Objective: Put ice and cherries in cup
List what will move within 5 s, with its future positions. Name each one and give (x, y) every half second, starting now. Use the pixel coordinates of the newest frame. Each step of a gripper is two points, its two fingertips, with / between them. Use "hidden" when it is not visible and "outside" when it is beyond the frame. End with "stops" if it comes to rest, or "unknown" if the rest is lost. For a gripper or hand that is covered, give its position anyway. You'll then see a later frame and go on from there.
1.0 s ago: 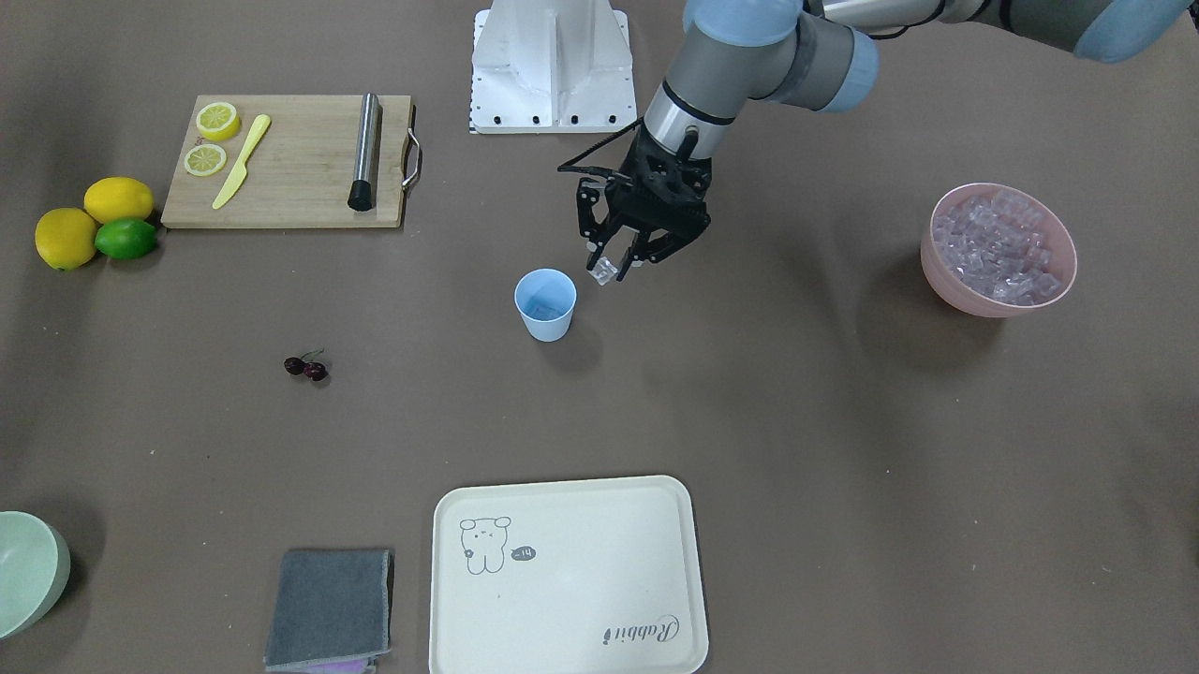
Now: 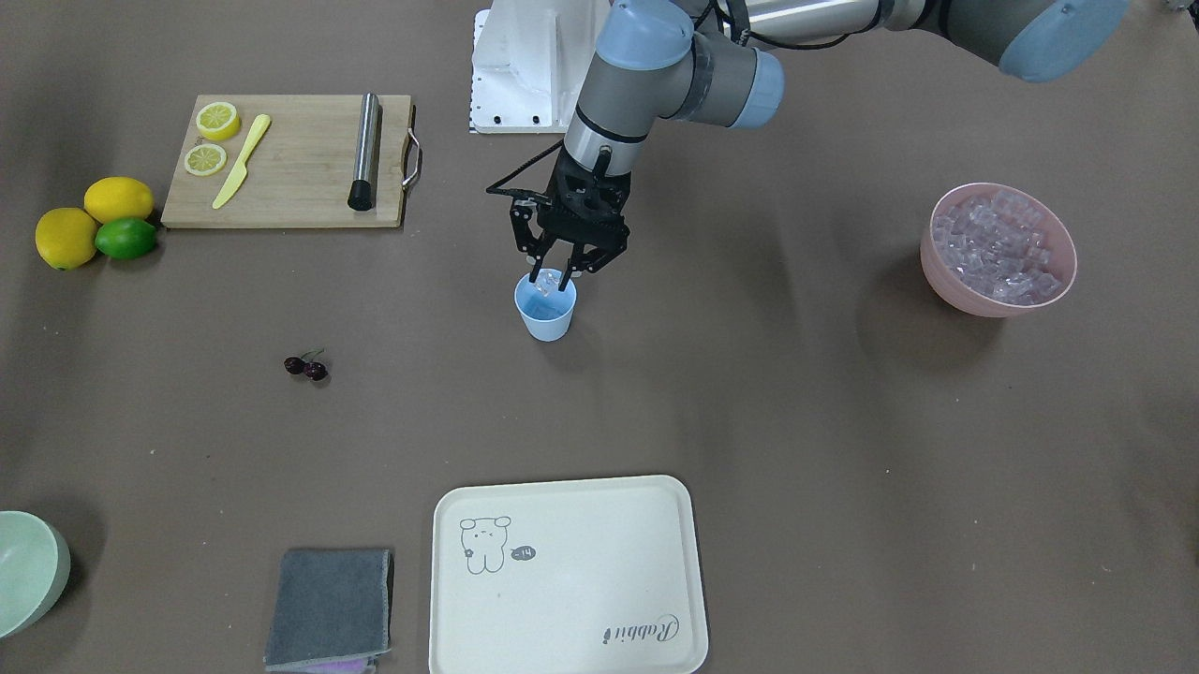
clear ice cube: (547, 285) (545, 308) stops
pair of dark cherries: (307, 367) (307, 367) (307, 367) (307, 367) (307, 367) (307, 367) (307, 367) (308, 373) (312, 375) (344, 364) (465, 329)
robot's left gripper: (558, 288)/(534, 281) (626, 283)/(557, 264) (732, 323)/(653, 310) (891, 388)/(805, 380) (1056, 394)/(958, 387) (1122, 383)/(1018, 376) (1125, 382)/(1021, 375) (1125, 380)/(1021, 373) (1125, 379)/(1021, 372) (1131, 379)/(1027, 372) (1144, 369)/(1042, 364)
robot's right gripper: outside outside outside (131, 302)/(46, 303) (267, 334)/(192, 342) (330, 356)/(263, 370) (339, 357)/(274, 373) (330, 366)/(278, 379) (313, 373)/(301, 376) (330, 361)/(317, 365) (469, 315)/(457, 319)

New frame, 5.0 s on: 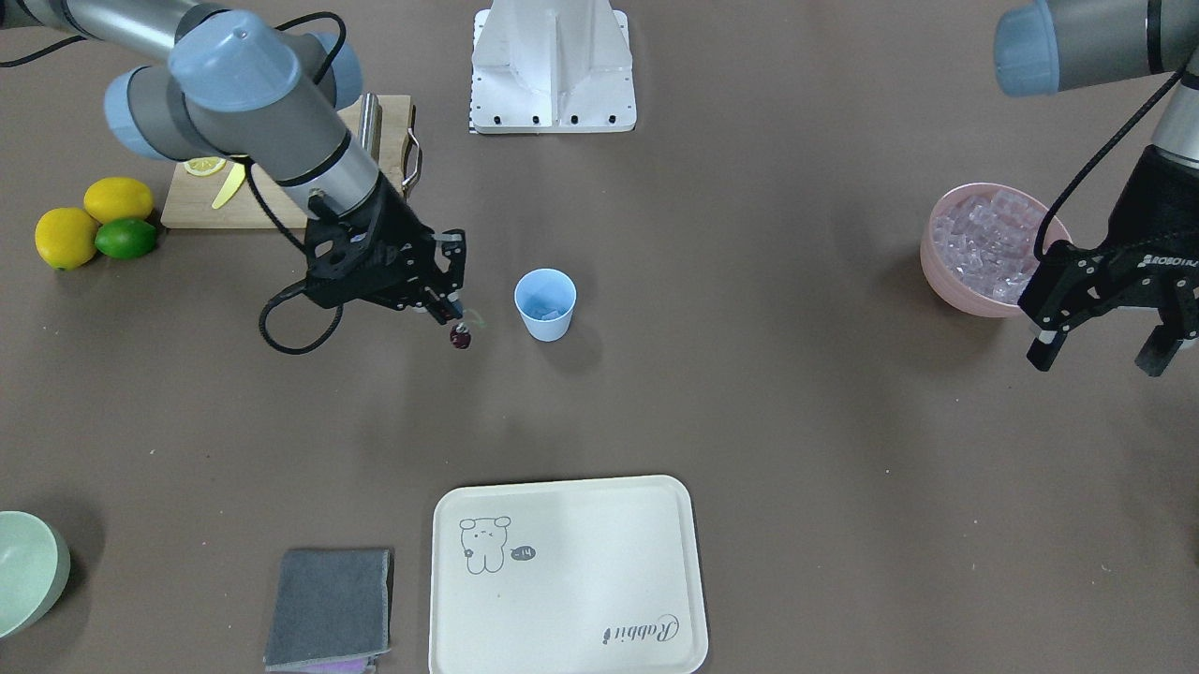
pair of dark cherries: (461, 331) (516, 298) (569, 266) (553, 277) (540, 289) (537, 302) stops
robot's left gripper: (1144, 370)/(1041, 365) (1163, 352)/(1064, 349) (1186, 343)/(1089, 343) (1185, 345)/(1089, 344) (1182, 347)/(1086, 346) (1182, 338)/(1090, 335) outside outside outside outside outside
robot's right gripper: (459, 320)/(448, 324) (567, 261)/(556, 266) (573, 254)/(562, 259) (552, 266)/(541, 270) (549, 273)/(526, 282) (546, 260)/(477, 276) (309, 239)/(224, 248) outside outside outside outside

